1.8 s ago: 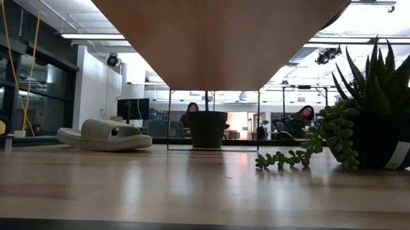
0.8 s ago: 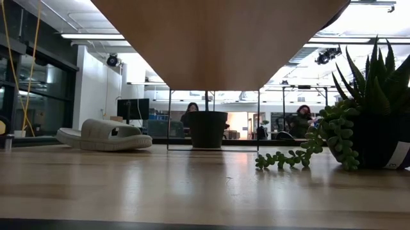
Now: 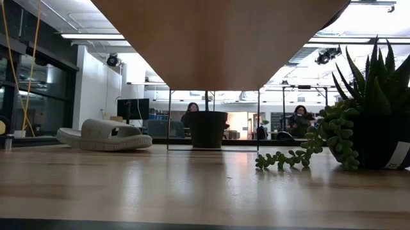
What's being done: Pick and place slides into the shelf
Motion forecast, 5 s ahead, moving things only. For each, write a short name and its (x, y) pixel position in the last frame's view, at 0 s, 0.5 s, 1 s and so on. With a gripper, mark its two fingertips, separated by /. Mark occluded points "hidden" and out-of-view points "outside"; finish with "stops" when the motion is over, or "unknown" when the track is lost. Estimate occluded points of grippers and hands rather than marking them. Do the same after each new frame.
right gripper: outside outside outside outside outside (282, 14)/(282, 8) (274, 25)/(274, 18) (268, 34)/(268, 27) (268, 36)/(268, 30) (271, 39)/(271, 33) (277, 45)/(276, 38)

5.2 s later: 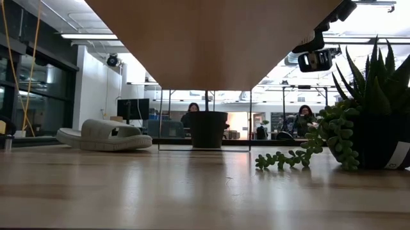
beige slide sandal: (247, 35) (240, 39) (238, 43) (234, 42) (231, 42) (231, 42) (224, 42) (222, 42) (221, 44) (220, 47) (219, 50)
right gripper: (281, 49)/(279, 40) (274, 56)/(272, 47) (273, 57)/(271, 49) (269, 55)/(268, 47) (267, 54)/(265, 46) (266, 54)/(265, 46) (259, 54)/(258, 46) (257, 54)/(255, 46) stops

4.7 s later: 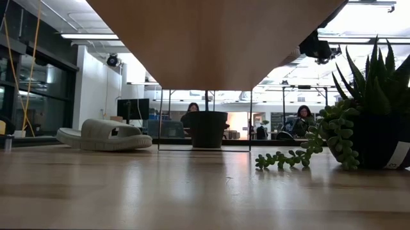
left gripper: outside outside outside outside outside outside outside (90, 57)/(94, 56) (97, 71)/(101, 70) (103, 92)/(108, 86) (106, 113)/(111, 99)
right gripper: (258, 54)/(256, 46) (253, 55)/(252, 46) (248, 55)/(247, 43) (244, 55)/(243, 38) (242, 49)/(240, 30) (241, 40)/(240, 21) outside outside outside outside outside

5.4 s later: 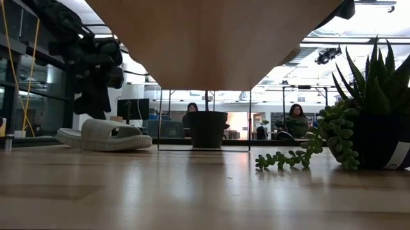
beige slide sandal: (104, 136) (104, 136) (106, 136) (108, 137) (108, 137) (104, 133) (103, 111) (101, 88) (99, 75) (96, 65) (94, 59)
left gripper: (104, 123)/(110, 112) (106, 128)/(113, 118) (108, 129)/(114, 119) (109, 128)/(113, 121) (108, 128)/(112, 123) (100, 121)/(104, 117) (100, 98)/(104, 93) (100, 75)/(104, 70) (97, 62)/(101, 57) (94, 51)/(97, 46) (91, 45)/(94, 40)

